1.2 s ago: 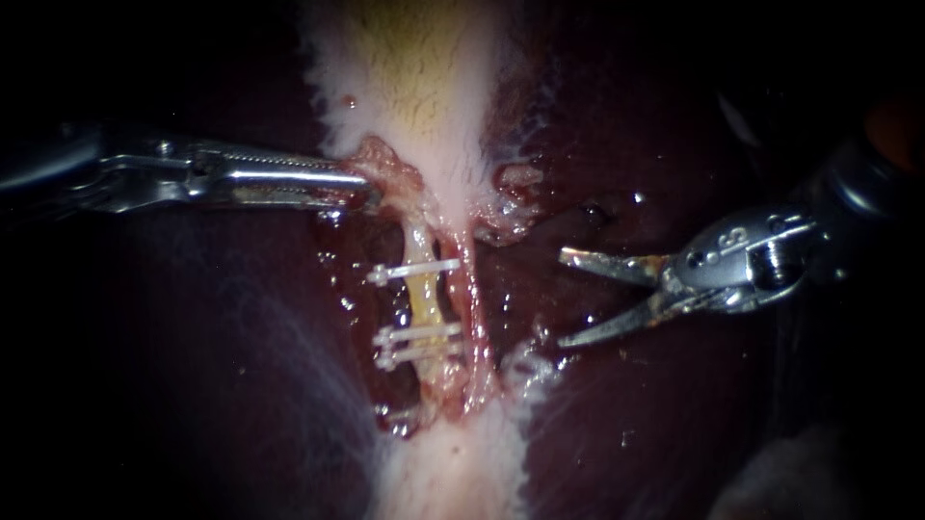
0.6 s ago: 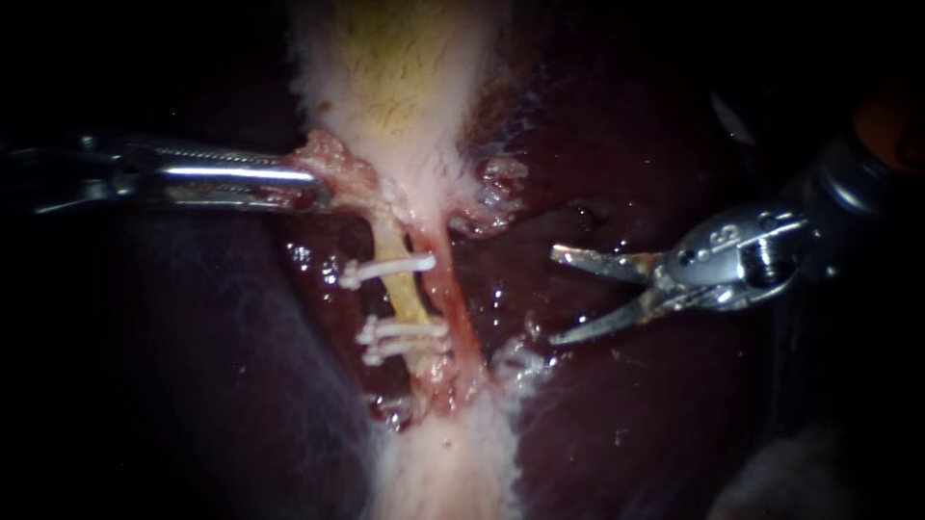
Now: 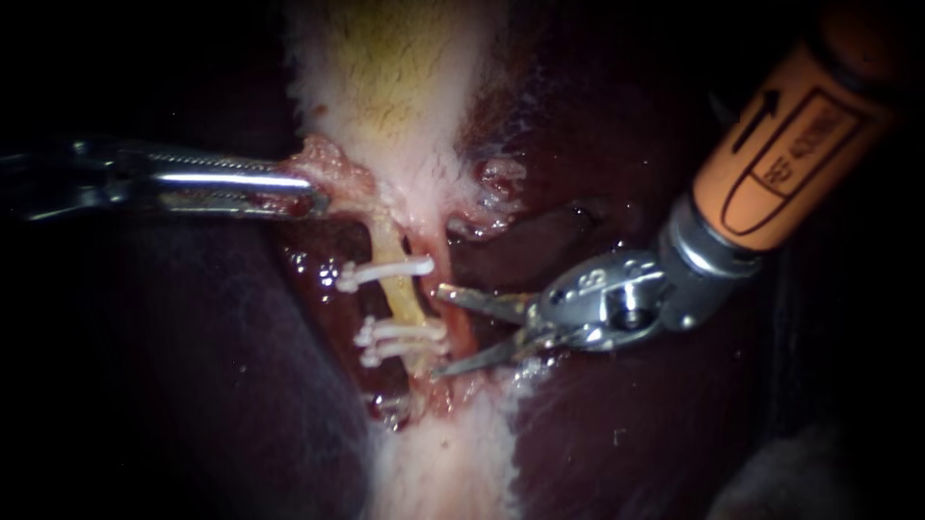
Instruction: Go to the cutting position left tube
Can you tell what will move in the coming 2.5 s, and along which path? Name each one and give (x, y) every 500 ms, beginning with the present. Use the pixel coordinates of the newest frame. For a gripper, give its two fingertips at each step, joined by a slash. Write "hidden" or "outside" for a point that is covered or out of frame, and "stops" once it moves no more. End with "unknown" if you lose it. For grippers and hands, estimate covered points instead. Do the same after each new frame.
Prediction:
yellowish tube with white clips: (400, 299) (402, 299) (402, 299) (390, 299) (378, 300) (365, 300)
right gripper: (434, 290)/(432, 374) (416, 282)/(404, 356) (411, 283)/(379, 347) (370, 288)/(347, 352) (327, 292)/(315, 357) (283, 297)/(282, 362)

